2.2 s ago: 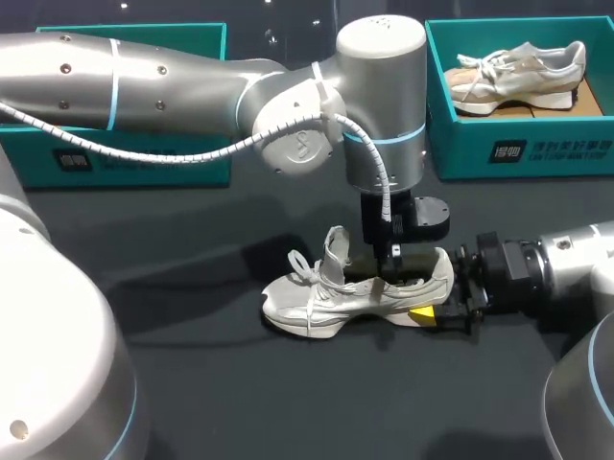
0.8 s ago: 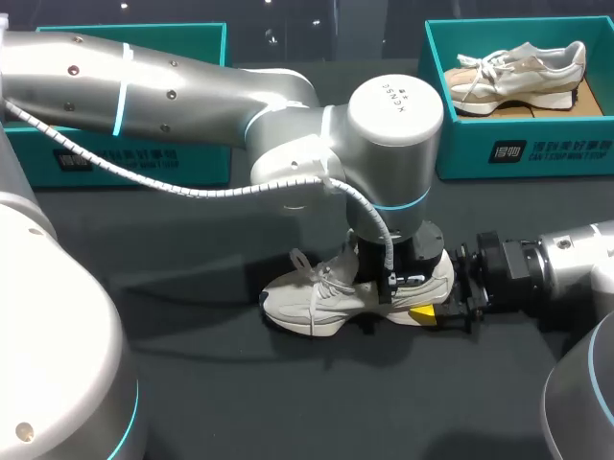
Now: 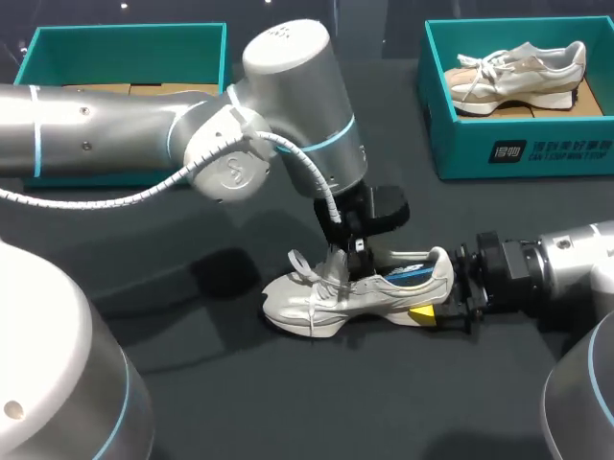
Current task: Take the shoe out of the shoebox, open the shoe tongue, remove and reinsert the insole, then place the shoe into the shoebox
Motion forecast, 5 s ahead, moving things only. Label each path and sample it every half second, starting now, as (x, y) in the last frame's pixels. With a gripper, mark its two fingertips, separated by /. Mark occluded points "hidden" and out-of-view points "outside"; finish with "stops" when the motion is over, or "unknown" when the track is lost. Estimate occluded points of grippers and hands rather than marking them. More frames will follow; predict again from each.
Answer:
blue and black insole: (361, 291) (362, 287) (363, 282) (371, 273) (364, 279) (369, 277) (374, 274) (379, 272) (383, 270) (387, 267) (391, 263)
robot's left gripper: (372, 283)/(372, 284) (375, 275)/(375, 276) (372, 267)/(372, 267) (389, 254)/(390, 255) (372, 263)/(372, 264) (380, 256)/(380, 256) (400, 243)/(409, 268) (401, 252)/(409, 274) (413, 247)/(414, 249) (415, 242)/(421, 257) (412, 250)/(418, 264)

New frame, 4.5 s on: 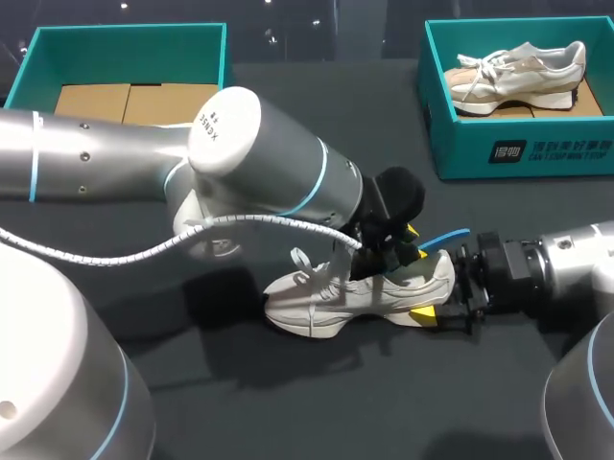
blue and black insole: (387, 267) (391, 263) (395, 259) (412, 243) (433, 223) (437, 188) (405, 163) (369, 159) (353, 170) (342, 183) (336, 194)
robot's left gripper: (415, 242)/(421, 257) (412, 250)/(418, 264) (416, 254)/(417, 257) (450, 235)/(451, 238) (459, 218)/(460, 221) (472, 181)/(473, 183) (428, 146)/(429, 148) (394, 129)/(395, 130) (378, 138)/(379, 138) (360, 157)/(361, 158) (357, 164)/(358, 164)

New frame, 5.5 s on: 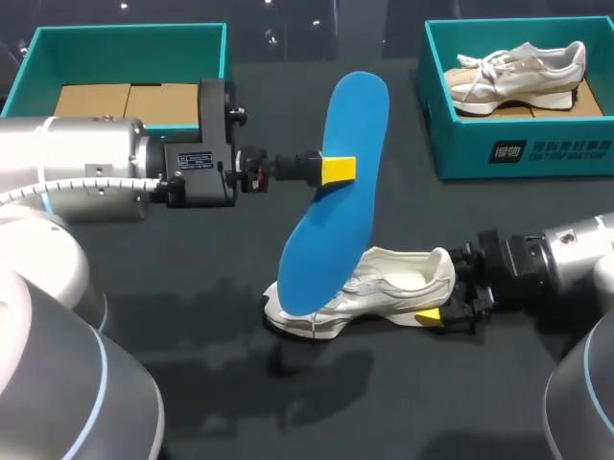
white sneaker: (359, 293) (359, 293) (359, 293) (359, 293) (359, 293) (359, 293) (359, 293) (358, 293) (356, 285) (352, 264) (352, 264)
robot's right gripper: (417, 317)/(411, 275) (441, 310)/(436, 268) (446, 304)/(442, 263) (441, 297)/(440, 255) (423, 279)/(419, 235) (403, 269)/(397, 227) (386, 278)/(382, 237) (381, 276)/(379, 256) (379, 266)/(379, 264) (382, 250)/(383, 248) (389, 253)/(390, 252)

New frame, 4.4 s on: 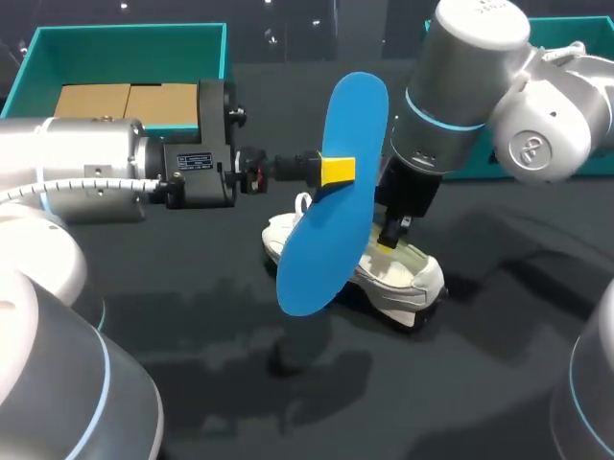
white sneaker: (352, 264) (352, 264) (352, 264) (353, 264) (357, 268) (360, 271) stops
blue and black insole: (333, 195) (333, 195) (333, 195) (333, 195) (333, 195) (333, 195) (333, 195) (333, 195) (334, 192) (331, 171) (328, 156)
robot's left gripper: (354, 167)/(354, 168) (354, 167)/(354, 168) (354, 167)/(354, 168) (354, 167)/(354, 168) (354, 167)/(354, 168) (354, 167)/(354, 168) (354, 167)/(354, 168) (354, 167)/(354, 168) (354, 167)/(354, 168) (346, 146)/(346, 148) (340, 151)/(340, 154)
robot's right gripper: (382, 253)/(383, 251) (390, 253)/(391, 251) (377, 258)/(379, 257) (371, 258)/(374, 258) (373, 265)/(376, 265) (378, 274)/(381, 274) (365, 275)/(392, 274) (367, 256)/(413, 259) (377, 232)/(418, 240) (399, 209)/(434, 222) (404, 201)/(431, 216)

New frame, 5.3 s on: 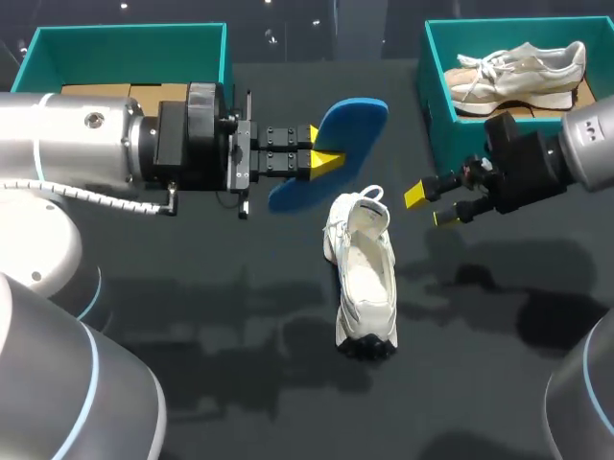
blue and black insole: (329, 155) (338, 162) (337, 164) (344, 169) (349, 179) (355, 183) (363, 183) (370, 184) (376, 184) stops
robot's left gripper: (344, 153)/(344, 157) (343, 169)/(343, 174) (345, 173)/(344, 177) (355, 188)/(355, 191) (363, 193)/(362, 196) (369, 200)/(368, 202) (383, 199)/(382, 201) (386, 201)/(385, 203) (387, 205)/(387, 207) (373, 172)/(367, 200) (327, 137)/(314, 183)
robot's right gripper: (406, 202)/(432, 218) (413, 172)/(431, 197) (415, 163)/(430, 190) (411, 142)/(411, 180) (402, 139)/(401, 181) (378, 145)/(382, 191) (371, 159)/(373, 181) (376, 159)/(378, 177) (377, 167)/(377, 169) (378, 167)/(378, 169) (382, 168)/(382, 171)

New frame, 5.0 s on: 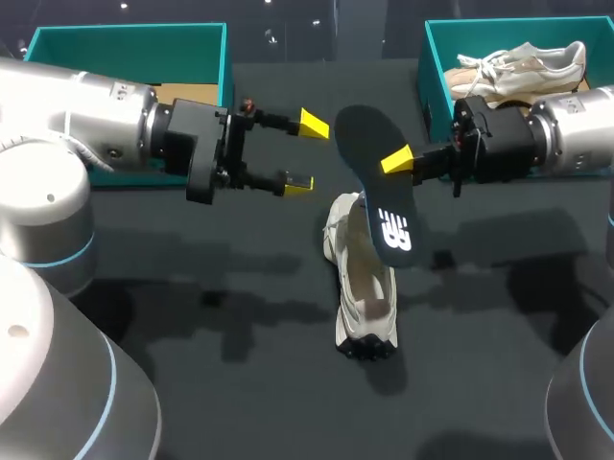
blue and black insole: (379, 183) (376, 187) (373, 195) stops
robot's left gripper: (327, 137)/(314, 183) (314, 107)/(292, 154) (323, 83)/(282, 123) (338, 40)/(289, 81) (359, 38)/(296, 61) (383, 47)/(317, 65) (404, 63)/(338, 69) (418, 75)/(353, 72) (379, 76)/(312, 80) (354, 83)/(289, 100) (320, 117)/(261, 141)
robot's right gripper: (382, 168)/(382, 171) (379, 172)/(379, 175) (376, 180)/(376, 183) stops

